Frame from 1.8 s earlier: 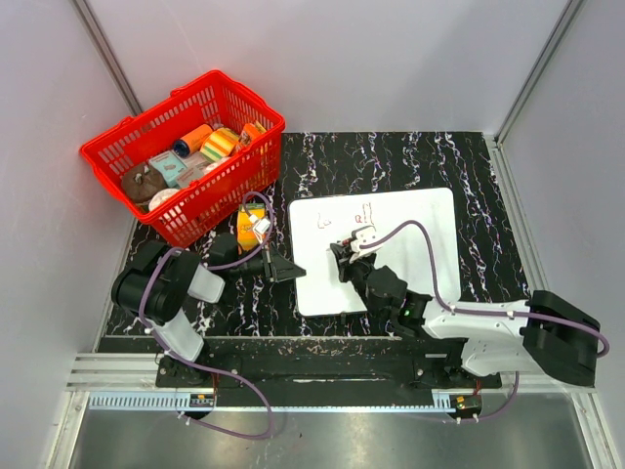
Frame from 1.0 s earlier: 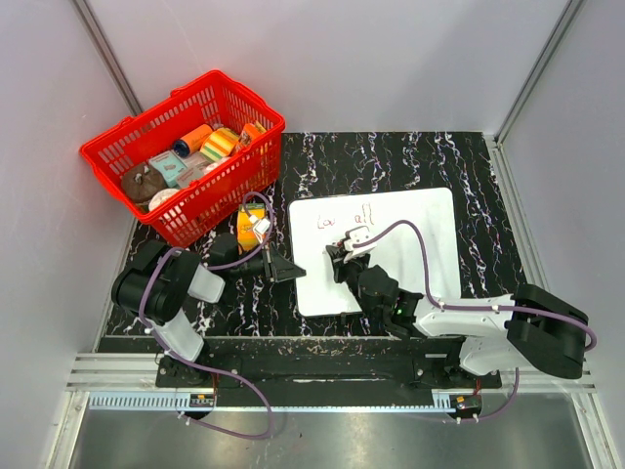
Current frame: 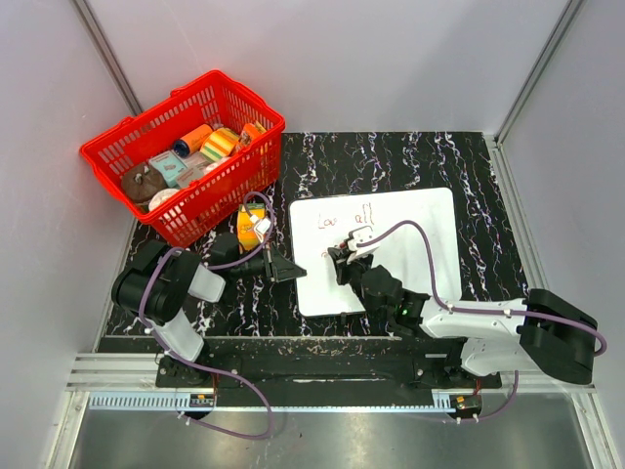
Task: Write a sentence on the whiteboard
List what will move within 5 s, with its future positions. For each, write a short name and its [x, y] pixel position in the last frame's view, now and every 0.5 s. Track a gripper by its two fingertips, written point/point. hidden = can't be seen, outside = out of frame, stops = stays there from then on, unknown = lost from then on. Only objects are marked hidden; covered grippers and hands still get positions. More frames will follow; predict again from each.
red marker pen: [338, 247] [337, 248] [335, 247] [339, 249] [339, 246] [339, 245] [341, 246] [344, 244] [351, 234] [359, 210] [363, 212]
robot's right gripper: [333, 247]/[333, 247] [331, 247]/[331, 247] [330, 247]/[330, 247] [334, 249]/[334, 249] [334, 245]/[335, 245] [335, 243]/[336, 243] [336, 245]/[336, 244] [339, 248]/[339, 248] [345, 233]/[346, 233] [360, 202]/[360, 202] [350, 206]/[350, 206]

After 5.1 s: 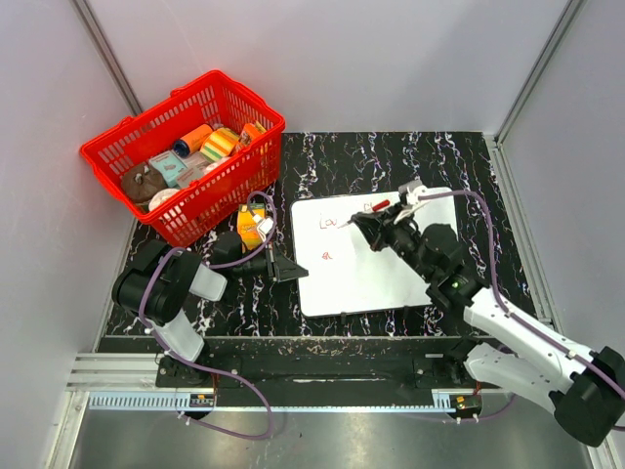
red marker pen: [363, 215] [351, 252] [350, 250] [344, 250] [338, 245] [339, 246] [342, 247] [345, 248] [347, 250] [363, 223] [383, 206]
robot's right gripper: [356, 214]/[356, 214] [343, 249]/[343, 249] [346, 245]/[346, 245] [340, 247]/[340, 247] [336, 240]/[336, 240] [337, 241]/[337, 241] [340, 243]/[340, 243] [343, 246]/[343, 246] [344, 248]/[344, 248] [346, 231]/[346, 231] [383, 200]/[383, 200]

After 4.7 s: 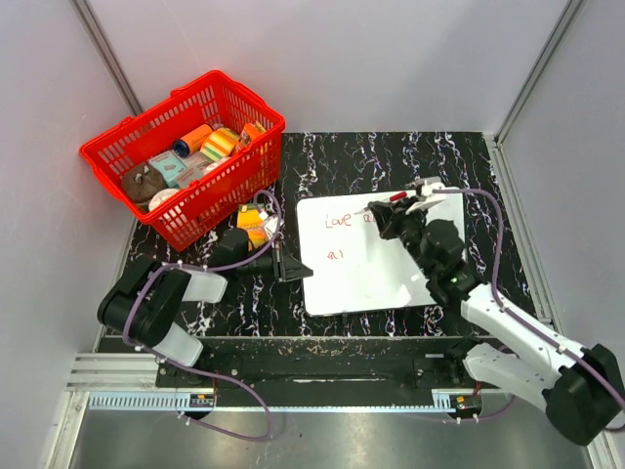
whiteboard: [383, 252] [384, 252] [385, 252] [385, 252] [385, 252] [382, 247] [368, 232] [359, 229] [355, 227] stops
red marker pen: [381, 203] [385, 208] [389, 212] [390, 212] [392, 212] [391, 212] [382, 210] [350, 216] [337, 217] [331, 222] [330, 224]
robot's left gripper: [311, 271]/[312, 271] [300, 270]/[311, 276] [293, 226]/[313, 238] [302, 221]/[320, 230] [324, 230]/[327, 232] [320, 230]/[320, 230] [307, 219]/[307, 219] [301, 218]/[301, 218] [294, 216]/[295, 216] stops
robot's right gripper: [373, 203]/[373, 203] [377, 207]/[377, 207] [380, 213]/[380, 213] [382, 214]/[382, 214] [383, 213]/[383, 213] [382, 212]/[382, 212] [381, 205]/[381, 205] [341, 213]/[341, 213] [331, 214]/[331, 213] [325, 220]/[325, 220] [323, 224]/[323, 224]

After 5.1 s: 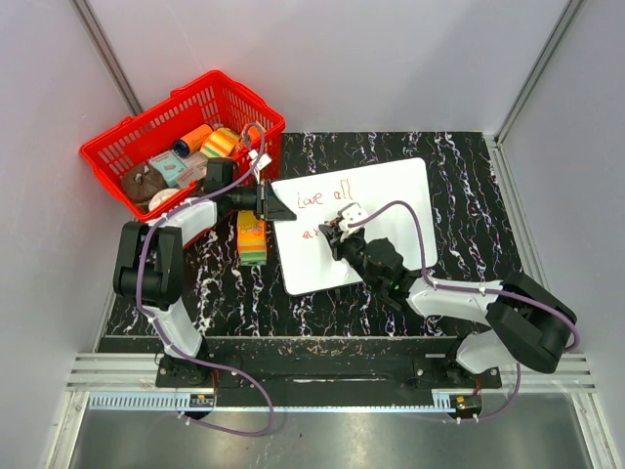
red marker pen: [330, 224] [328, 221] [329, 224] [330, 225] [328, 220] [327, 217] [331, 219] [340, 215] [356, 206] [358, 208] [353, 214]
robot's right gripper: [323, 223]/[324, 223] [321, 219]/[322, 219] [324, 223]/[324, 223] [325, 225]/[325, 225] [322, 218]/[322, 217] [323, 216]/[324, 216] [328, 219]/[328, 219] [335, 212]/[335, 212] [357, 200]/[357, 200] [347, 212]/[348, 212] [346, 215]/[346, 215]

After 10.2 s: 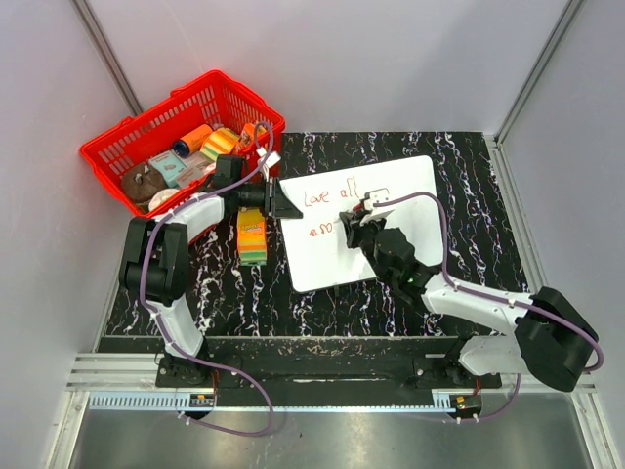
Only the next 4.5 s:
robot's right gripper: [345, 212]/[345, 212] [343, 214]/[343, 214] [344, 212]/[344, 212] [344, 211]/[345, 211] [343, 214]/[343, 214] [346, 219]/[346, 219] [350, 213]/[350, 213] [352, 208]/[352, 208] [352, 215]/[353, 215] [356, 219]/[357, 219]

